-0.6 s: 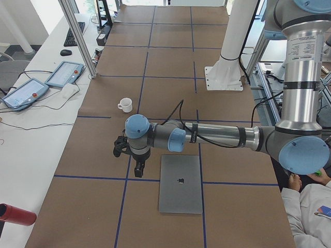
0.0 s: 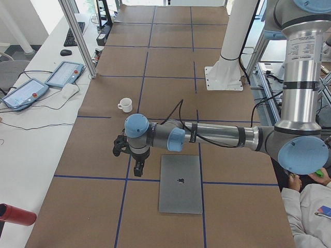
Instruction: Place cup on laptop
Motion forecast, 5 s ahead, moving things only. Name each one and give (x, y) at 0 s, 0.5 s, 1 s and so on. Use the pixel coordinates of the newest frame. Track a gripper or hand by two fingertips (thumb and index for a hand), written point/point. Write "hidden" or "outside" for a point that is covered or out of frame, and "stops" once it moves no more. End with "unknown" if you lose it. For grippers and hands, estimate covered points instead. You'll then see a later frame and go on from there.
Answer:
white cup with handle: (126, 105) (126, 105) (126, 105) (126, 105) (126, 105) (125, 105) (124, 104) (123, 103) (129, 114) (141, 134) (153, 149)
black robot gripper: (138, 176)/(139, 172) (124, 152)/(126, 148) (111, 127)/(113, 124) (111, 118)/(112, 115) (115, 114)/(116, 111) (119, 111)/(119, 108) (116, 109)/(117, 106) (114, 106)/(115, 105) (119, 116)/(119, 115) (128, 136)/(129, 134) (141, 153)/(141, 151)
human hand on the right: (309, 175)/(310, 168) (306, 174)/(306, 168) (303, 172)/(301, 168) stops

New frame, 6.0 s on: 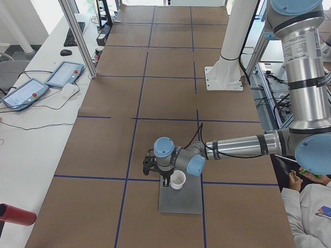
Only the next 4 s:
black robot gripper: (166, 187)/(166, 184) (168, 186)/(168, 184) (168, 185)/(168, 183) (164, 185)/(165, 181) (161, 188)/(161, 183) (157, 191)/(158, 186) (153, 193)/(154, 188) stops
human hand on the left: (299, 179)/(294, 173) (300, 178)/(295, 174) (301, 178)/(297, 175) (302, 179)/(299, 176) stops

